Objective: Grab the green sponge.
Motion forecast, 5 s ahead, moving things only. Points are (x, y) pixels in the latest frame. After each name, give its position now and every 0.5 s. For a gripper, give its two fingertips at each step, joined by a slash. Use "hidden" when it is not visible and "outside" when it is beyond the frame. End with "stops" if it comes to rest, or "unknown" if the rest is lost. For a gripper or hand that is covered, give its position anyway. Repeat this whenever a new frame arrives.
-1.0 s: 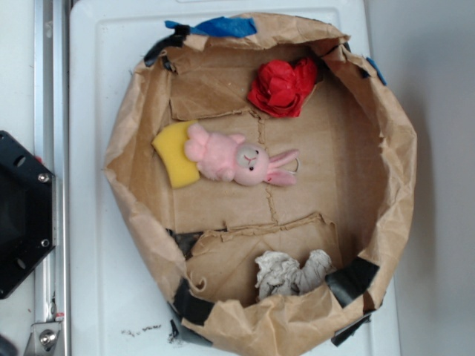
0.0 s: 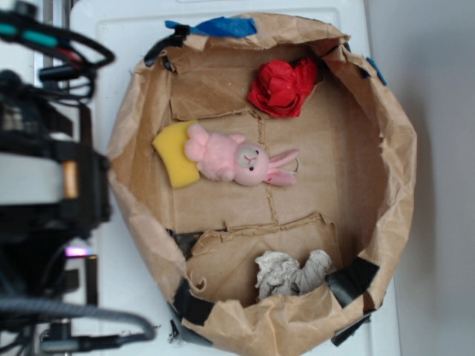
pink plush bunny: (236, 158) (236, 158) (236, 158) (236, 158) (236, 158) (236, 158) (236, 158) (236, 158) (240, 160) (244, 163) (252, 165)
robot's right gripper: (100, 160)/(100, 269) (178, 147)/(181, 238) (212, 132)/(234, 208) (211, 130)/(238, 204) (227, 120)/(236, 193) (224, 124)/(217, 192) (185, 125)/(173, 193) (171, 126)/(157, 193) (199, 139)/(181, 200) (207, 148)/(193, 198) (210, 152)/(199, 195)

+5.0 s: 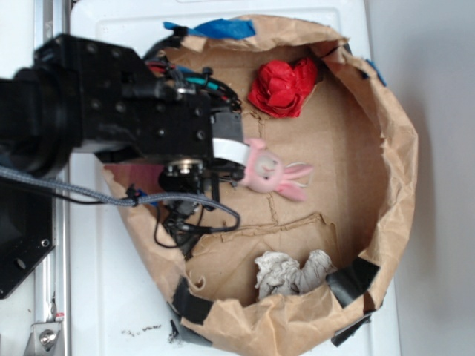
pink plush bunny: (252, 165) (259, 163) (260, 162) (260, 162) (260, 162) (260, 162) (267, 163) (268, 164) (270, 167) (270, 170) (270, 171)
robot's right gripper: (210, 152)/(199, 195) (217, 182)/(214, 208) (233, 181)/(232, 205) (235, 145)/(227, 199) (233, 140)/(212, 208) (228, 159)/(202, 223) (236, 176)/(209, 235) (238, 176)/(213, 234) (235, 189)/(221, 225) (231, 199)/(223, 219) (229, 202)/(223, 218)

